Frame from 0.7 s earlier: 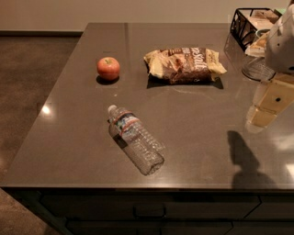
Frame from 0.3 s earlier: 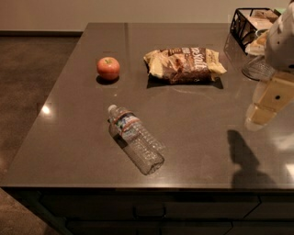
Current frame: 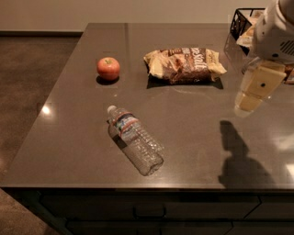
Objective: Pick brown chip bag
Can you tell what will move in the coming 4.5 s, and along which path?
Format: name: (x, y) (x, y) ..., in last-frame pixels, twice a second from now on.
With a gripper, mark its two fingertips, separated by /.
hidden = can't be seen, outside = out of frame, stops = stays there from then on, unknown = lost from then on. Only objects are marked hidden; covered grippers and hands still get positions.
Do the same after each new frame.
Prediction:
brown chip bag: (185, 66) (185, 66) (185, 66) (185, 66) (185, 66) (185, 66) (184, 65) (182, 61) (180, 51) (177, 40)
robot gripper: (240, 114)/(239, 101) (224, 99)/(224, 85) (209, 85)/(209, 69) (201, 84)/(202, 66) (194, 82)/(195, 64) (189, 84)/(191, 64) (187, 80)/(188, 66) (184, 70)/(186, 62) (182, 55)/(184, 49) (179, 41)/(181, 36)

